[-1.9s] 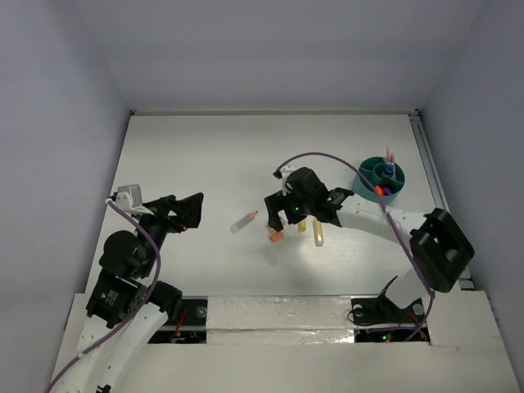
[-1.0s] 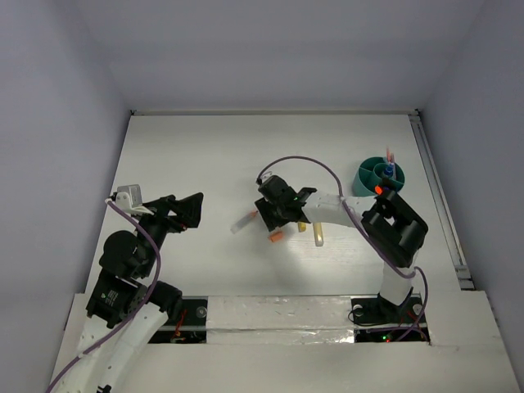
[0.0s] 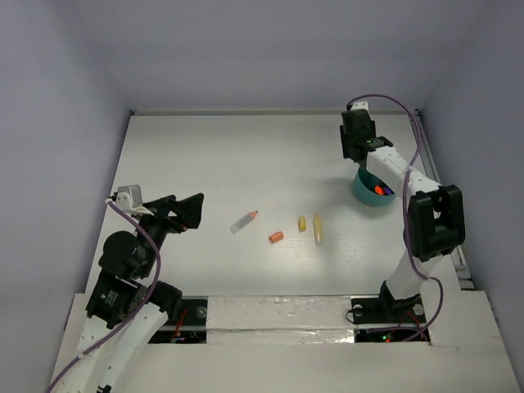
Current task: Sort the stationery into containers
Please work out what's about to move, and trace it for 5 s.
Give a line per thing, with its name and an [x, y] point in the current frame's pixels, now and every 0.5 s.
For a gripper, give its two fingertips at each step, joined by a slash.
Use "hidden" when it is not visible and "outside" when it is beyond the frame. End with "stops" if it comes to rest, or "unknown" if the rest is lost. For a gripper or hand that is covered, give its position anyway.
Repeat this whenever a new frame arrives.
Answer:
left gripper: [174, 196]/[204, 194] [175, 196]/[204, 194] [176, 196]/[205, 195] [188, 193]/[213, 198] [207, 189]/[227, 203] [225, 195]/[239, 210] [234, 218]/[245, 222] [237, 221]/[248, 225] [237, 221]/[249, 225] [239, 222]/[246, 226] [236, 207]/[242, 210]
right gripper: [345, 157]/[350, 158] [348, 159]/[356, 160] [352, 161]/[361, 161] [343, 170]/[353, 171] [325, 185]/[338, 186] [308, 198]/[321, 204] [295, 209]/[311, 222] [286, 219]/[304, 231] [278, 232]/[294, 241] [275, 241]/[287, 248] [270, 239]/[280, 244]

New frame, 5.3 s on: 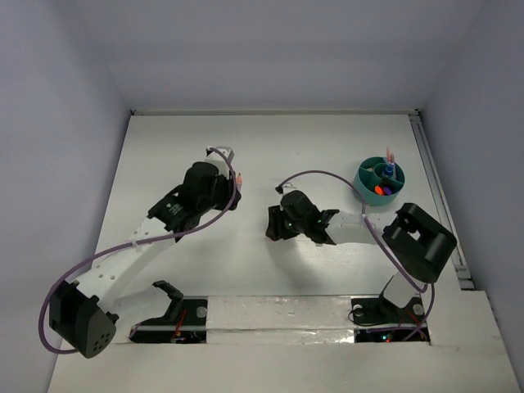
orange cap: hidden [273, 234] [273, 234] [275, 234] [279, 235] [272, 214] [259, 185] [247, 159] [242, 167] [238, 170] [236, 172]
right gripper: [267, 235]/[276, 240] [268, 233]/[279, 233] [269, 233]/[280, 233] [270, 234]/[281, 231] [275, 233]/[283, 231] [267, 210]/[274, 210] [256, 179]/[261, 181] [244, 150]/[249, 155] [238, 159]/[243, 164] [234, 161]/[240, 166] [232, 163]/[238, 168]

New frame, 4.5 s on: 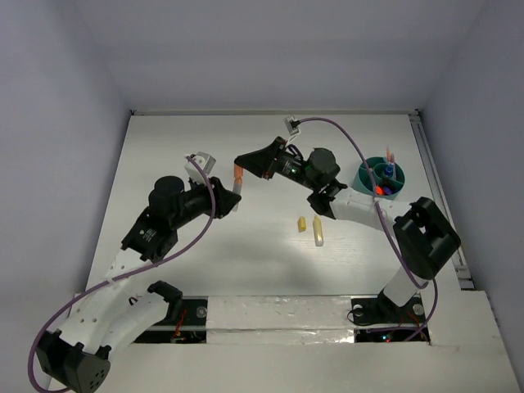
orange highlighter: [237, 192] [235, 192] [233, 192] [232, 197] [230, 201] [229, 209] [226, 219] [226, 242] [228, 285] [274, 246] [330, 187]
orange cap: [238, 170] [236, 172] [234, 175] [233, 181] [231, 186] [230, 195] [230, 206] [229, 228] [229, 267] [277, 232] [337, 178]
left gripper: [234, 195]/[242, 197] [232, 194]/[240, 197] [231, 195]/[238, 198] [229, 199]/[237, 202] [228, 204]/[235, 207] [226, 212]/[233, 215] [223, 221]/[230, 224] [217, 216]/[227, 223] [206, 190]/[223, 206] [200, 184]/[224, 197] [196, 183]/[225, 191]
right gripper: [234, 161]/[240, 166] [232, 163]/[238, 168] [231, 165]/[236, 170] [229, 171]/[234, 176] [228, 176]/[233, 181] [228, 186]/[233, 191] [228, 197]/[233, 202] [226, 219]/[233, 224] [223, 259]/[232, 263] [273, 230]/[280, 227] [336, 185]/[341, 173]

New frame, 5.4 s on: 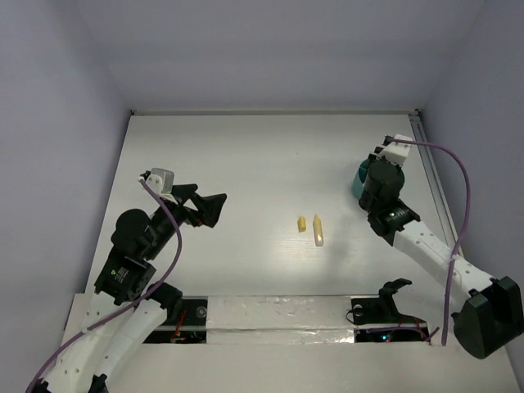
yellow highlighter: [318, 231] [318, 231] [318, 231] [318, 231] [318, 231] [318, 231] [318, 231] [318, 231] [316, 222] [292, 194] [239, 184]
left gripper: [196, 185]/[227, 195] [199, 188]/[228, 198] [199, 188]/[228, 198] [199, 188]/[228, 198] [201, 188]/[230, 198] [204, 188]/[233, 197] [207, 188]/[236, 197] [206, 187]/[236, 196] [212, 188]/[239, 197] [217, 188]/[245, 201] [221, 184]/[247, 201]
right gripper: [364, 170]/[370, 162] [354, 170]/[359, 166] [350, 172]/[356, 170] [348, 174]/[358, 172] [342, 184]/[356, 183] [334, 198]/[346, 199] [309, 228]/[325, 228] [314, 229]/[327, 228] [312, 220]/[319, 221] [287, 190]/[294, 197] [234, 180]/[241, 185]

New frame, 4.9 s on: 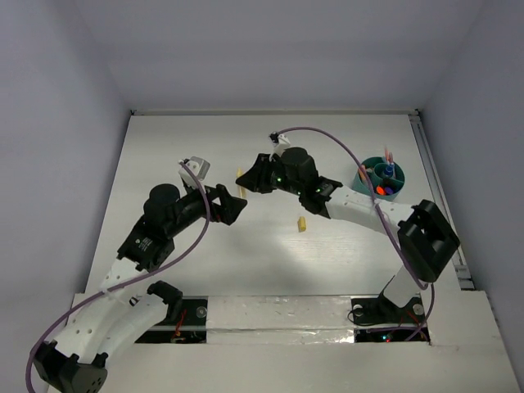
yellow highlighter: [241, 185] [233, 180] [227, 186] [224, 188] [226, 188] [227, 188] [227, 188] [227, 188] [227, 189] [234, 192] [243, 193]
yellow cap: [301, 223] [301, 223] [301, 223] [301, 223] [301, 223] [301, 223] [302, 223] [303, 223] [304, 222] [266, 166] [248, 154]
left gripper: [221, 185]/[247, 201] [219, 181]/[244, 198] [221, 188]/[236, 196] [224, 192]/[232, 195] [226, 192]/[233, 196] [227, 193]/[234, 196] [227, 193]/[234, 196] [227, 193]/[234, 196] [228, 193]/[235, 197] [235, 196]/[243, 200] [244, 197]/[251, 201]
right gripper: [236, 181]/[243, 187] [228, 175]/[234, 180] [222, 181]/[230, 187] [223, 186]/[238, 195] [269, 170]/[286, 185] [288, 206]/[302, 210] [297, 223]/[309, 221] [298, 223]/[309, 219] [299, 220]/[306, 218] [261, 159]/[268, 165] [244, 147]/[249, 151]

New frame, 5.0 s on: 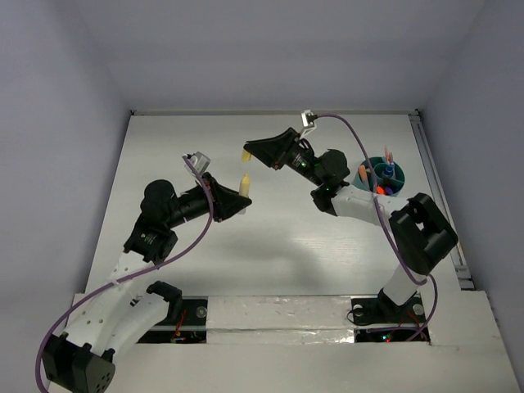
yellow cap: [246, 154] [245, 160] [246, 160] [246, 159] [245, 160] [245, 162] [245, 162] [245, 162] [245, 163] [241, 168] [237, 170]
right gripper: [243, 147]/[248, 151] [242, 152]/[246, 156] [243, 152]/[248, 156] [243, 150]/[247, 155] [242, 151]/[247, 156] [241, 153]/[246, 157] [241, 153]/[246, 157] [241, 153]/[246, 157] [241, 154]/[246, 158] [238, 159]/[243, 163] [234, 160]/[240, 165]

